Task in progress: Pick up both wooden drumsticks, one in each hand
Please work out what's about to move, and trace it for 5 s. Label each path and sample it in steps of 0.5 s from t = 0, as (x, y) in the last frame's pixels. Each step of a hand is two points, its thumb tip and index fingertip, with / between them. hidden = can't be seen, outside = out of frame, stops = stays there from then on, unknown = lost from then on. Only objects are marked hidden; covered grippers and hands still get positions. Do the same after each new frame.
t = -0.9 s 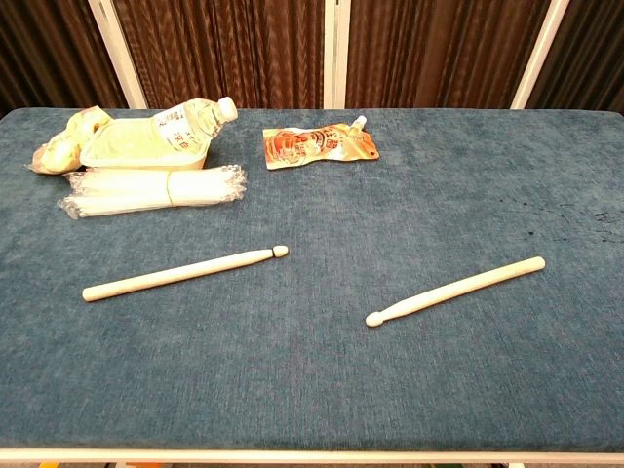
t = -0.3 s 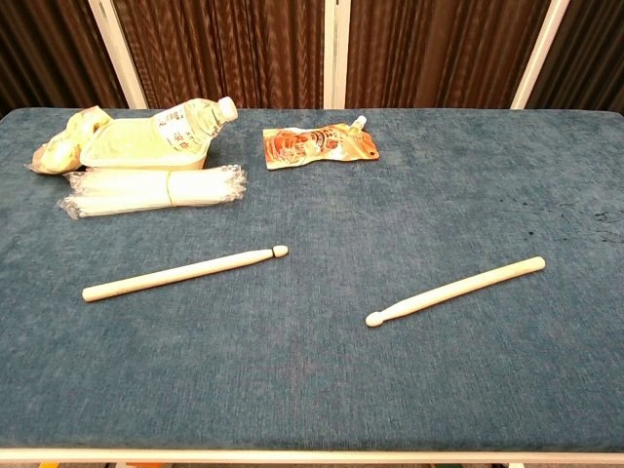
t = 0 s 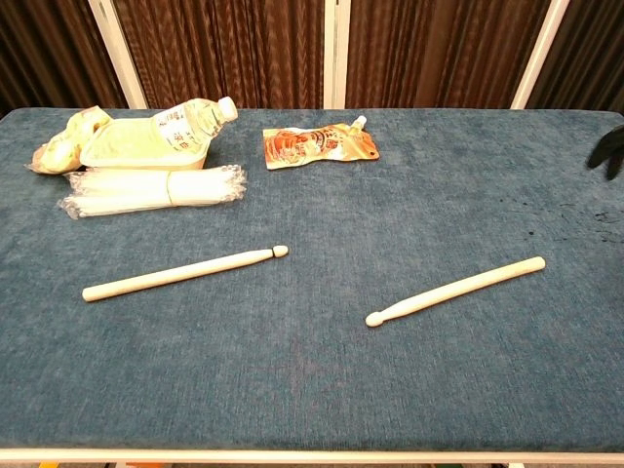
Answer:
wooden drumstick with black ring: (185, 272) (185, 272) (185, 272) (185, 272) (185, 272) (185, 272) (185, 272) (185, 272) (185, 272) (185, 272) (170, 264)
plain wooden drumstick: (456, 290) (456, 290) (456, 290) (455, 285) (454, 279) (537, 129) (600, 88) (597, 104) (598, 111) (595, 116) (592, 120)
left robot hand: outside outside outside outside outside (16, 200)/(59, 128) (129, 284)/(153, 233) (143, 305)/(147, 260) (146, 293)/(141, 269) (146, 291)/(141, 273) (136, 292)/(137, 271)
right robot hand: (622, 216)/(590, 166) (532, 274)/(510, 244) (500, 287)/(490, 271) (499, 279)/(490, 269) (499, 272)/(488, 261) (588, 141)/(577, 122) outside outside outside outside outside

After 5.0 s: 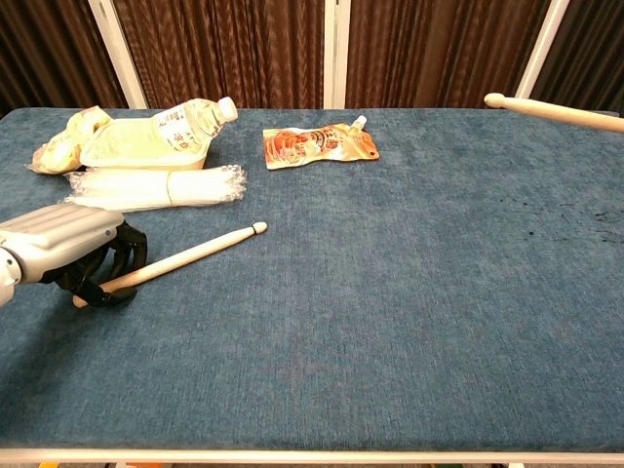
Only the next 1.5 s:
wooden drumstick with black ring: (170, 264) (178, 226) (240, 145) (316, 86)
plain wooden drumstick: (592, 120) (597, 129) (527, 129) (401, 108)
left robot hand: (136, 292)/(137, 271) (143, 257)/(143, 238) (195, 188)/(196, 166) (262, 141)/(262, 117)
right robot hand: outside outside (567, 172)/(564, 153) (438, 172)/(436, 149)

